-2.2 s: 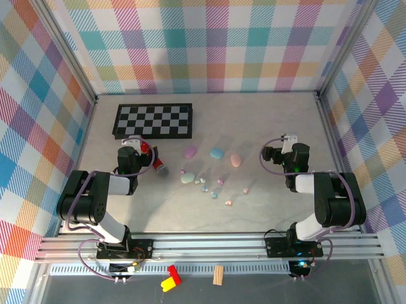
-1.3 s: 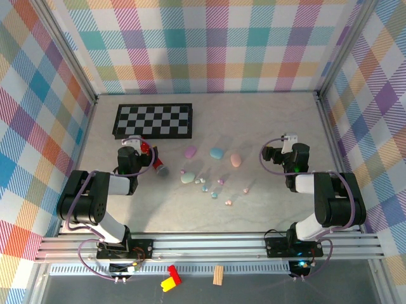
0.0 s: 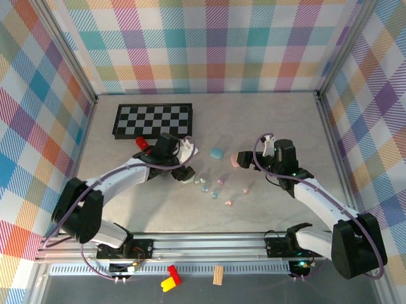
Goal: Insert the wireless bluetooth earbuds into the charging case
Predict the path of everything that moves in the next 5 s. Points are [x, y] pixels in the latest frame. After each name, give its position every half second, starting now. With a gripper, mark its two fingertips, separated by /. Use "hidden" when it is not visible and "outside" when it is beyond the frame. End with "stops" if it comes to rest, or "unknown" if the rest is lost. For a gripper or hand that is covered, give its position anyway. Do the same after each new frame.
mint green charging case: [188, 178] hidden hidden hidden hidden [210, 165] [212, 166] [216, 155] [219, 146] [220, 143] [220, 143]
robot's left gripper: [183, 158]/[193, 171] [187, 171]/[194, 183] [186, 175]/[191, 185] [187, 173]/[191, 180] [203, 161]/[206, 170] [210, 164]/[212, 173] [209, 161]/[213, 175] [203, 154]/[212, 173] [211, 141]/[217, 160] [219, 136]/[222, 153] [226, 140]/[227, 152]
robot's right gripper: [239, 155]/[256, 155] [239, 159]/[256, 159] [238, 161]/[255, 162] [235, 158]/[251, 161] [221, 156]/[231, 162] [210, 163]/[216, 168] [210, 166]/[212, 168] [220, 155]/[221, 157] [224, 144]/[223, 147] stops

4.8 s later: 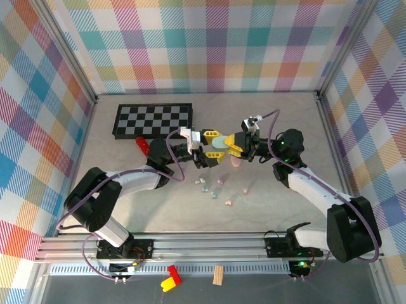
mint green charging case: [220, 143] [221, 143] [220, 146] [218, 152] [217, 155] [216, 155] [212, 153] [203, 149] [182, 137] stops
robot's left gripper: [224, 138]/[226, 153] [226, 141]/[227, 150] [226, 142]/[227, 151] [220, 152]/[220, 159] [220, 155]/[220, 163] [220, 155]/[219, 163] [217, 157]/[217, 165] [206, 152]/[207, 159] [186, 141]/[188, 148] stops
robot's right gripper: [225, 141]/[224, 144] [225, 141]/[224, 144] [230, 135]/[229, 146] [225, 150]/[237, 139] [218, 161]/[229, 143] [219, 151]/[232, 133] [217, 145]/[231, 127] [220, 156]/[233, 135] [217, 167]/[230, 166] [203, 182]/[208, 182] [196, 178]/[200, 179]

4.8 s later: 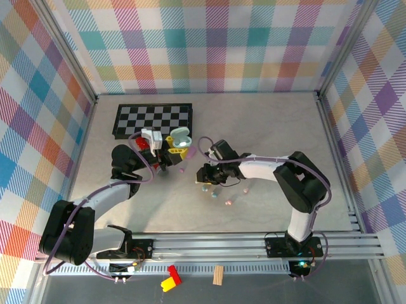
mint green charging case: [181, 137] [180, 137] [176, 134] [173, 131] [173, 131] [173, 131] [172, 130] [167, 130] [166, 130] [156, 125] [144, 119]
robot's left gripper: [185, 141]/[187, 148] [184, 141]/[187, 148] [179, 137]/[182, 144] [177, 134]/[180, 141] [177, 134]/[180, 141] [177, 134]/[180, 141] [176, 133]/[179, 139] [171, 133]/[174, 139] [170, 132]/[173, 138] [162, 129]/[166, 134] [146, 121]/[151, 125]
robot's right gripper: [197, 180]/[201, 181] [197, 175]/[202, 175] [200, 172]/[208, 172] [202, 174]/[212, 174] [197, 173]/[207, 172] [200, 179]/[209, 178] [202, 181]/[212, 179] [196, 177]/[206, 174] [200, 182]/[208, 179] [204, 177]/[214, 173] [202, 181]/[209, 175]

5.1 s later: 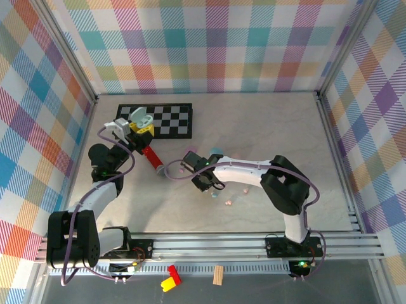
mint green charging case: [141, 118] [141, 118] [143, 119] [155, 124] [174, 134] [194, 147] [203, 153] [204, 152] [206, 152] [206, 151] [203, 148]
robot's left gripper: [146, 121]/[151, 125] [146, 121]/[151, 125] [146, 121]/[151, 125] [149, 124]/[154, 128] [179, 139]/[183, 144] [198, 150]/[201, 157] [206, 157]/[208, 164] [208, 158]/[210, 166] [209, 157]/[210, 164] [209, 156]/[211, 163] [205, 152]/[207, 159]
robot's right gripper: [203, 183]/[209, 177] [204, 181]/[209, 177] [204, 181]/[208, 178] [207, 179]/[210, 177] [214, 158]/[218, 158] [210, 156]/[212, 155] [209, 155]/[211, 155] [208, 153]/[210, 153] [208, 153]/[210, 152] [208, 152]/[214, 150] [216, 157]/[223, 153]

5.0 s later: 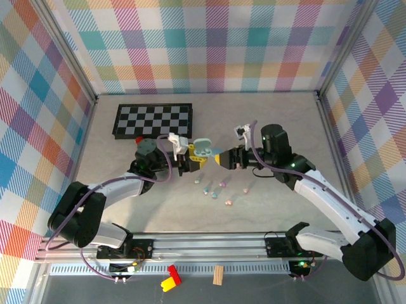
mint green charging case: [203, 148] [191, 140] [179, 131] [171, 126] [171, 125] [155, 115] [138, 104] [138, 104] [138, 104] [139, 103] [164, 115]
mint green earbud: [207, 151] [195, 143] [184, 134] [177, 129] [176, 128] [162, 117] [145, 106] [145, 105] [145, 105] [146, 104] [170, 117]
robot's left gripper: [205, 151]/[206, 158] [182, 134]/[185, 141] [178, 130]/[181, 137] [175, 129]/[179, 136] [174, 128]/[178, 135] [158, 117]/[162, 122] [142, 107]/[148, 110] [143, 107]/[148, 110] [143, 107]/[148, 110] [143, 106]/[149, 109] [167, 117]/[173, 122]
robot's right gripper: [216, 157]/[223, 154] [212, 170]/[221, 169] [192, 173]/[201, 172] [187, 173]/[196, 174] [190, 180]/[199, 180] [191, 180]/[200, 177] [189, 184]/[196, 177] [194, 184]/[198, 179] [193, 184]/[196, 180] [196, 179]/[198, 178] [203, 155]/[206, 154]

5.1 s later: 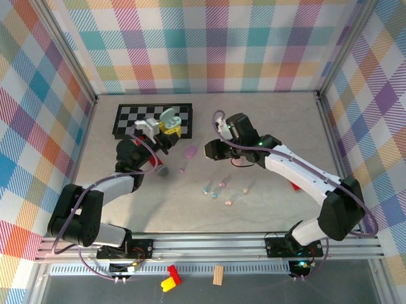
mint green charging case: [171, 118] [188, 130] [191, 134] [194, 138] [196, 141] [196, 140] [195, 140] [196, 140] [197, 143] [198, 142] [201, 141]
mint green earbud: [176, 120] [193, 132] hidden hidden hidden hidden hidden [200, 144] [202, 145] hidden hidden
mint green earbud: hidden [202, 150] [199, 148] [196, 146] [194, 144] [194, 144] [193, 144] [194, 145] [195, 147] hidden hidden
robot's left gripper: [174, 122]/[179, 126] [191, 134]/[196, 139] [198, 141]/[203, 147] [199, 142]/[203, 148] [199, 142]/[204, 148] [199, 142]/[204, 148] [199, 142]/[203, 148] [199, 142]/[204, 148] [201, 143]/[205, 150] [200, 142]/[204, 149] [204, 140]/[207, 147]
robot's right gripper: [204, 152]/[207, 151] [202, 144]/[204, 144] [197, 138]/[199, 138] [195, 137]/[197, 137] [193, 137]/[195, 137] [193, 136]/[195, 136] [192, 135]/[195, 136] [194, 137]/[199, 137] [195, 128]/[198, 128] [200, 136]/[205, 135] [202, 137]/[208, 141]

